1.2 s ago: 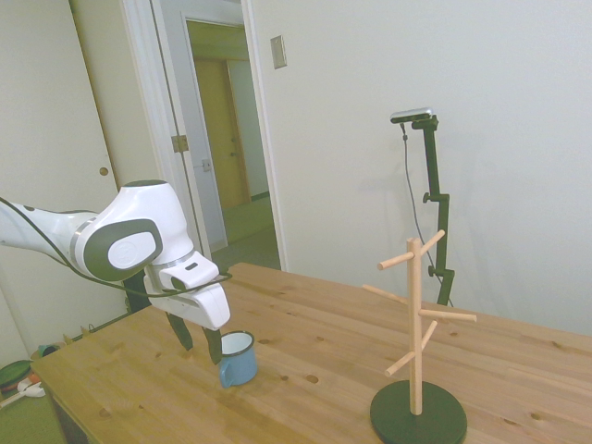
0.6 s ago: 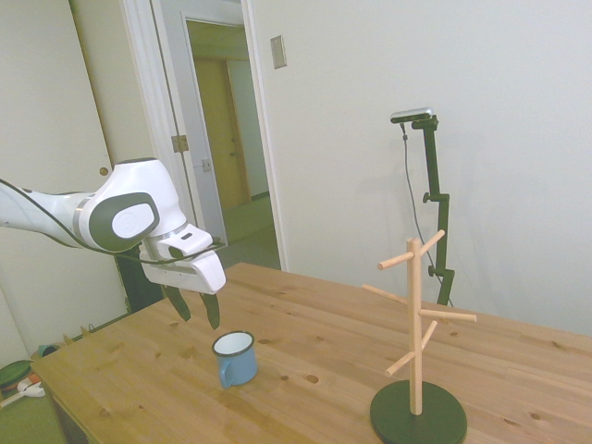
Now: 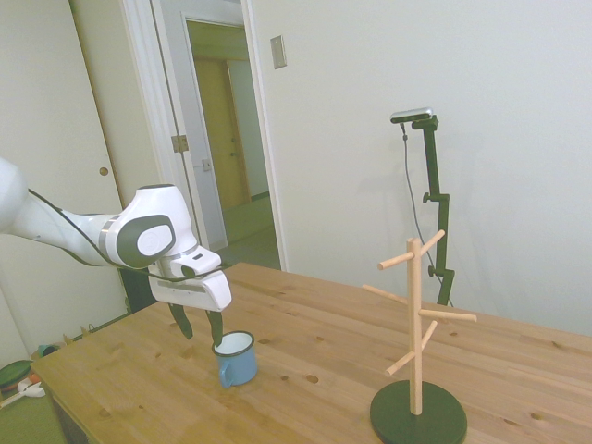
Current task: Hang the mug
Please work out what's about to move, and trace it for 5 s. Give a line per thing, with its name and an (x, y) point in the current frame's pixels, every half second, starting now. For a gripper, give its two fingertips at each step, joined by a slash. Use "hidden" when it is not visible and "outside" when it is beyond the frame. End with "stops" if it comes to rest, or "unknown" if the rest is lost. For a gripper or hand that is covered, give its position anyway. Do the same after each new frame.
blue enamel mug: (235, 359) (234, 359) (234, 359) (234, 359) (232, 359) (228, 360) (244, 350) (280, 318) (321, 281) (341, 278) (353, 278)
gripper: (217, 339)/(190, 333) (218, 349)/(192, 342) (223, 356)/(197, 348) (224, 355)/(200, 348) (222, 354)/(204, 349) (217, 351)/(211, 349) (228, 345)/(228, 345) (266, 308)/(266, 308) (307, 275)/(307, 275) (324, 269)/(324, 269) (334, 273)/(334, 273)

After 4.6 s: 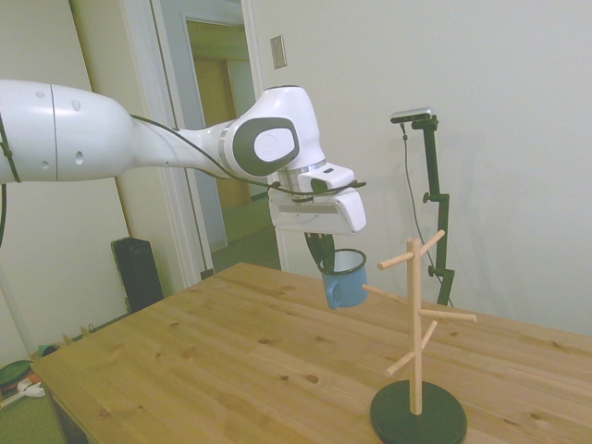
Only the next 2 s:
blue enamel mug: (344, 278) (355, 278) (362, 297) (369, 315) (375, 329)
gripper: (326, 272)/(326, 272) (336, 272)/(336, 272) (353, 273)/(353, 273) (362, 280)/(362, 280) (365, 285)/(360, 283)

